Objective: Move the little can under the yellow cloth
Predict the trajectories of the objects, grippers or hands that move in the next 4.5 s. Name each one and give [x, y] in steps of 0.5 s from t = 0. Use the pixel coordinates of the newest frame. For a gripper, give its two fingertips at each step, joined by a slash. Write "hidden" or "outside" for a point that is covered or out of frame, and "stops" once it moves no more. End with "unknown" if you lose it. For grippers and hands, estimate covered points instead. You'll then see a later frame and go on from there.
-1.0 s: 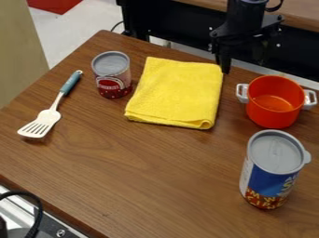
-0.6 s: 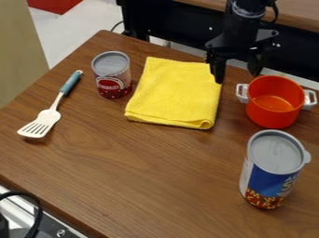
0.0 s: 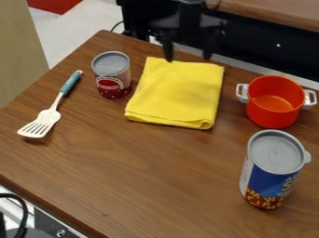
small cherries can: [112, 75] [112, 75] [112, 75] [112, 77] [113, 80] [112, 85] [105, 97] [99, 110] [98, 131] [97, 149]
black robot gripper: [169, 61]/[206, 59] [135, 38]/[169, 39] [108, 41]/[139, 42] [98, 48]/[129, 49] [99, 58]/[131, 59] [98, 68]/[131, 69] [90, 79]/[124, 81] [82, 92]/[118, 94] [81, 114]/[119, 117] [80, 132]/[120, 135]

